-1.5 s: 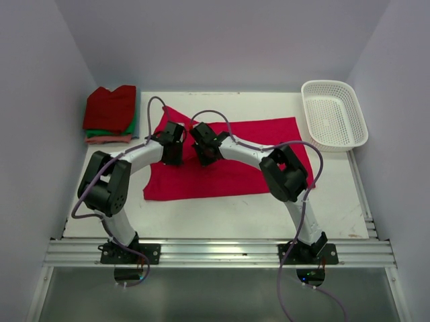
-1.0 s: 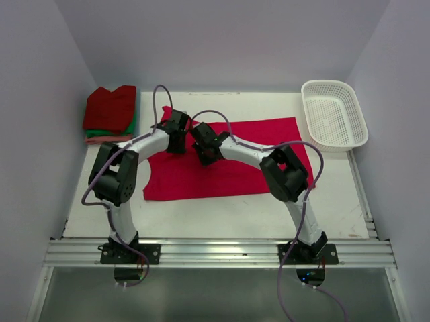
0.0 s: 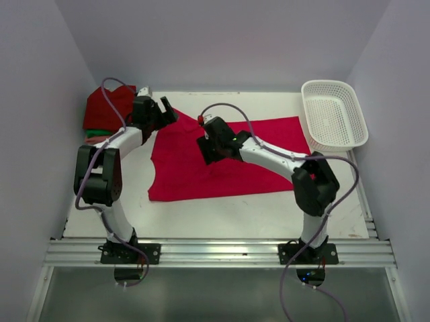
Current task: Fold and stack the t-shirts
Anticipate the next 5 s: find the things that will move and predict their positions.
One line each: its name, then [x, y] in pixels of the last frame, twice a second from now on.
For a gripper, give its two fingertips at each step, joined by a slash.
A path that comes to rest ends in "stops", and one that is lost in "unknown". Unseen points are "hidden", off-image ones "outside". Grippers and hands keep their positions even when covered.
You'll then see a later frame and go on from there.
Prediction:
robot's left gripper: [161, 123]/[178, 115] [164, 105]/[176, 96] [164, 111]/[172, 104] [167, 111]/[167, 111] [160, 107]/[160, 107] [159, 104]/[159, 104] [155, 111]/[163, 104] [157, 105]/[165, 97] [160, 105]/[164, 100] [163, 107]/[163, 107] [163, 108]/[163, 108]
robot's right gripper: [206, 159]/[217, 154] [228, 149]/[243, 143] [239, 153]/[253, 149] [259, 146]/[259, 146] [266, 136]/[266, 136] [265, 131]/[265, 131] [266, 131]/[266, 131] [266, 133]/[266, 133] [268, 134]/[268, 134] [270, 134]/[270, 134] [277, 117]/[277, 117]

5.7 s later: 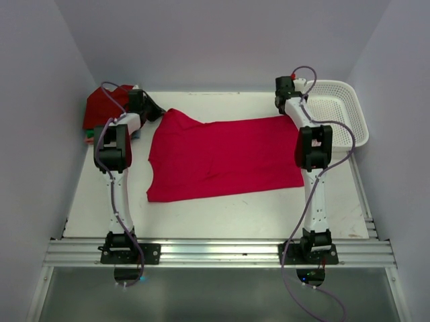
crimson t-shirt: [227, 158] [227, 158] [227, 158] [227, 158] [227, 159] [228, 162] [229, 165] [230, 168] stops
robot's left gripper: [165, 112]/[165, 112] [165, 113]/[165, 113] [165, 114]/[165, 114] [162, 114]/[162, 114] [161, 105]/[161, 105] [158, 99]/[158, 99] [158, 132]/[158, 132] [157, 145]/[157, 145] [161, 172]/[161, 172] [145, 163]/[161, 156] [176, 169]/[177, 168]
robot's right gripper: [293, 114]/[303, 116] [293, 114]/[300, 116] [294, 115]/[298, 116] [296, 117]/[296, 117] [294, 117]/[294, 117] [298, 110]/[298, 110] [308, 137]/[308, 137] [310, 147]/[310, 147] [309, 153]/[309, 153] [287, 145]/[293, 147] [280, 157]/[280, 157]

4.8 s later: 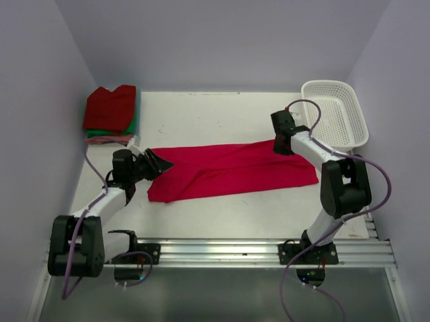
robot's left gripper: [168, 167]/[172, 163] [174, 172]/[174, 172] [161, 162]/[161, 162] [153, 155]/[153, 155] [172, 159]/[172, 159] [176, 176]/[176, 176] [175, 184]/[175, 184] [175, 184]/[175, 184] [173, 186]/[173, 186] [168, 182]/[168, 182] [168, 177]/[168, 177]
robot's right gripper: [283, 153]/[283, 153] [272, 164]/[272, 164] [253, 167]/[253, 167] [235, 165]/[235, 165] [227, 165]/[227, 165] [197, 166]/[197, 166] [186, 181]/[186, 181] [179, 176]/[179, 176] [178, 175]/[178, 175] [179, 171]/[179, 171] [179, 169]/[181, 169]

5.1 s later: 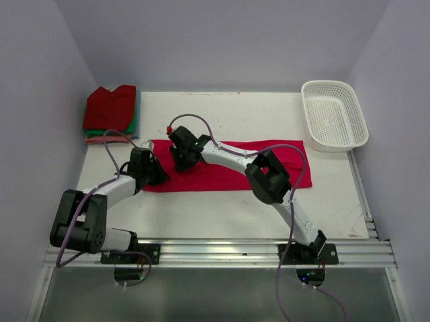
robot's right gripper: [178, 170]/[181, 168] [182, 168]/[187, 166] [186, 165]/[190, 163] [188, 165]/[191, 164] [188, 166]/[192, 164] [186, 165]/[190, 163] [186, 166]/[189, 165] [187, 167]/[190, 165] [187, 168]/[191, 166] [189, 168]/[189, 168] [192, 168]/[192, 168]

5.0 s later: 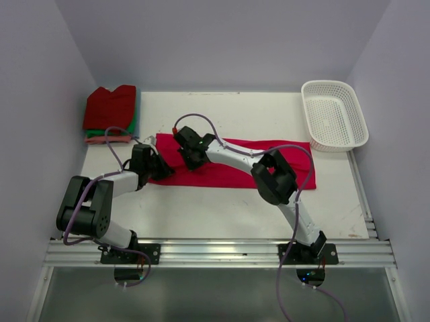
crimson t-shirt: [230, 163] [230, 163] [230, 163] [230, 163] [230, 163] [231, 163] [231, 163] [231, 165] [229, 169] [224, 179] [224, 176]
robot's left gripper: [173, 171]/[173, 171] [174, 171]/[174, 171] [173, 171]/[173, 171] [169, 163]/[169, 163] [170, 168]/[170, 168] [179, 149]/[179, 149] [184, 161]/[184, 161] [188, 151]/[188, 151] [195, 128]/[195, 128] [210, 120]/[210, 120] [212, 107]/[212, 107]
robot's right gripper: [192, 167]/[192, 167] [197, 164]/[197, 164] [201, 171]/[205, 168] [204, 170]/[212, 165] [209, 174]/[217, 169] [266, 147]/[266, 147] [265, 156]/[265, 156] [260, 161]/[260, 161] [237, 190]/[237, 190] [226, 204]/[226, 204] [226, 193]/[226, 193]

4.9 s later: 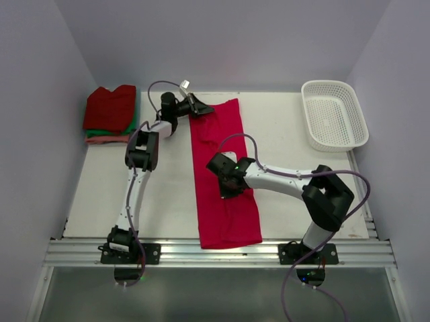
robot's left gripper: [214, 109]/[214, 109] [196, 88]/[196, 88] [196, 138]/[196, 138] [199, 147]/[199, 147] [201, 139]/[201, 139] [204, 120]/[204, 120] [205, 123]/[207, 122] [211, 127]/[214, 124] [214, 124]/[214, 124] [215, 110]/[215, 110] [204, 120]/[214, 112]
robot's right gripper: [226, 196]/[226, 196] [230, 150]/[242, 150] [226, 127]/[226, 127] [234, 119]/[234, 119] [242, 119]/[242, 119] [231, 108]/[231, 108] [229, 127]/[229, 127] stops

